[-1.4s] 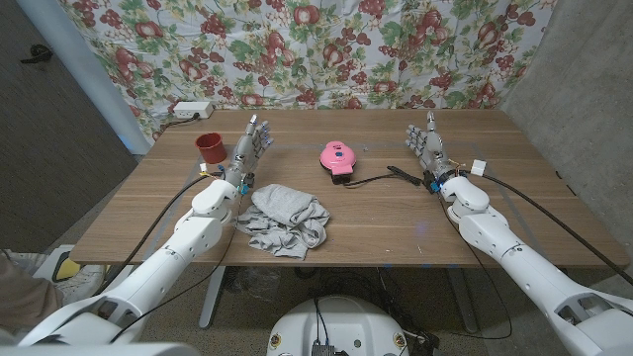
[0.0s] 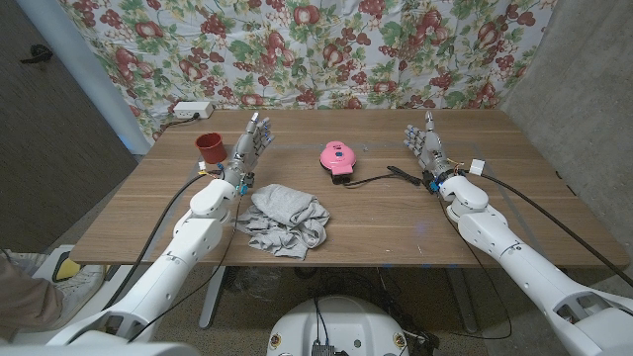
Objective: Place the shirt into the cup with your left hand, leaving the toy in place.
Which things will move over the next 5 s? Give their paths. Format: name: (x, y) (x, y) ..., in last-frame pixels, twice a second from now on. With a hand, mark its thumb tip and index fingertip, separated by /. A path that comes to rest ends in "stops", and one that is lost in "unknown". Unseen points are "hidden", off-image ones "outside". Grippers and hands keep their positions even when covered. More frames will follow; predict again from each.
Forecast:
left robot hand: (257, 113)/(268, 119) (259, 113)/(268, 119) (260, 114)/(268, 119) (263, 115)/(268, 119) (266, 117)/(269, 120) (269, 120)/(269, 123) (271, 123)/(268, 124) (274, 128)/(270, 126) (280, 132)/(277, 128) (286, 139)/(283, 133) (287, 145)/(283, 134)

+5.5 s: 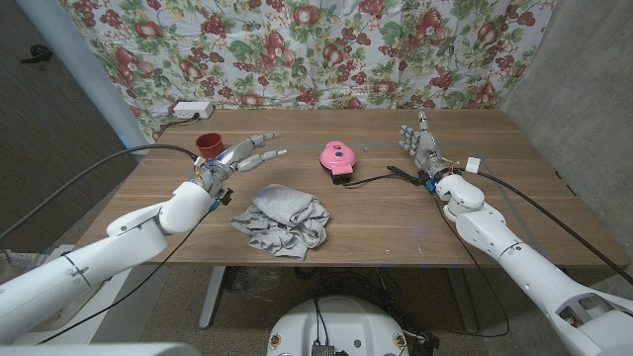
left robot hand: (287, 151)/(279, 135) (289, 158)/(281, 138) (293, 166)/(285, 142) (296, 173)/(290, 147) (298, 179)/(293, 152) (300, 183)/(295, 155) (301, 190)/(297, 160) (301, 196)/(299, 164) (300, 202)/(300, 169) (298, 207)/(302, 173) (296, 212)/(304, 177)

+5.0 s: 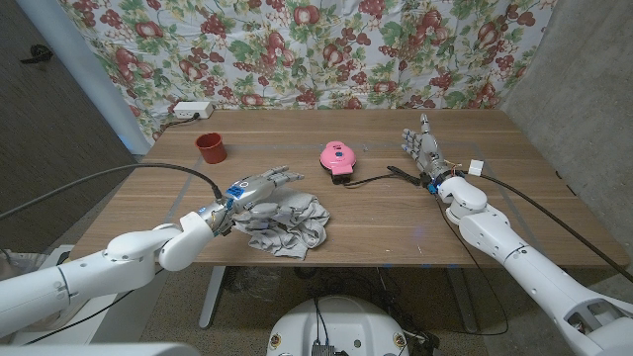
left robot hand: (296, 212)/(304, 177) (296, 215)/(303, 179) (296, 219)/(302, 181) (295, 223)/(301, 183) (293, 227)/(301, 186) (294, 231)/(302, 191) (291, 234)/(304, 196) (290, 236)/(304, 199) (288, 238)/(303, 202) (287, 238)/(301, 205) (285, 238)/(300, 208)

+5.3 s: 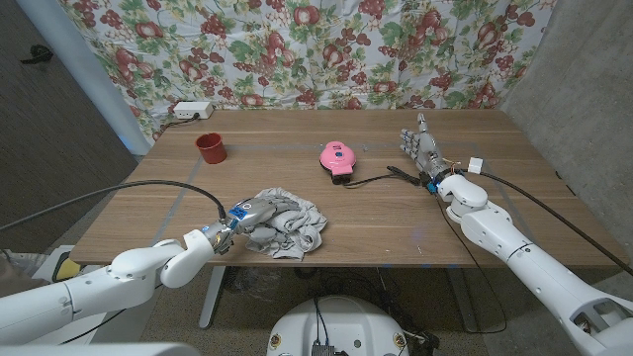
crumpled gray shirt: (282, 222) (281, 220) (280, 218) (279, 217) (277, 216) (274, 214) (271, 212) (268, 208) (264, 198) (256, 188) (250, 177)
left robot hand: (284, 237)/(299, 210) (284, 234)/(294, 211) (283, 231)/(290, 213) (282, 229)/(287, 214) (280, 227)/(285, 213) (278, 224)/(281, 210) (276, 221)/(279, 208) (274, 215)/(278, 202) (272, 205)/(275, 192) (264, 195)/(268, 182) (257, 184)/(261, 171)

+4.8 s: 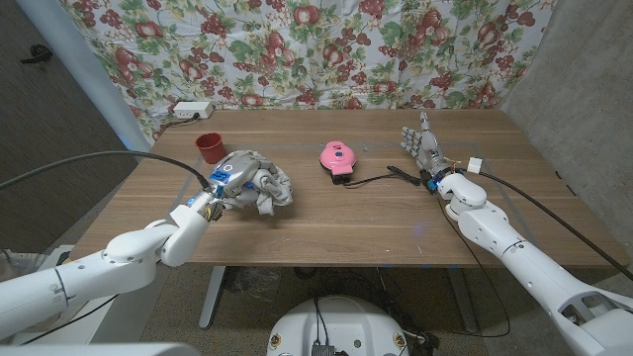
crumpled gray shirt: (252, 182) (246, 170) (242, 160) (238, 154) (232, 147) (228, 141) (225, 136) (224, 136) (222, 135) (219, 130) (214, 125)
left robot hand: (260, 189)/(264, 176) (253, 177)/(257, 164) (249, 167)/(253, 154) (245, 160)/(249, 147) (239, 152)/(243, 139) (235, 145)/(238, 133) (232, 140)/(235, 129) (231, 140)/(234, 129) (230, 138)/(233, 127) (227, 133)/(229, 121) (221, 128)/(224, 116)

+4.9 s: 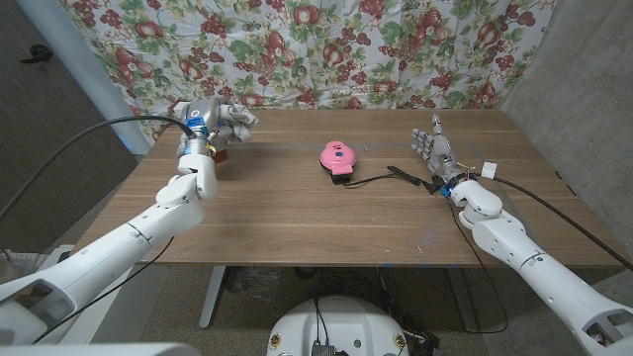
crumpled gray shirt: (215, 126) (209, 121) (205, 118) (203, 117) (202, 117) (200, 117) (198, 119) (197, 121) (198, 122) (201, 125) (205, 130)
left robot hand: (223, 129)/(226, 117) (217, 125)/(219, 113) (213, 122)/(215, 110) (211, 121)/(213, 109) (210, 121)/(212, 109) (208, 121)/(209, 110) (206, 123)/(206, 112) (205, 124)/(205, 113) (206, 125)/(206, 114) (209, 128)/(209, 117) (213, 133)/(213, 122)

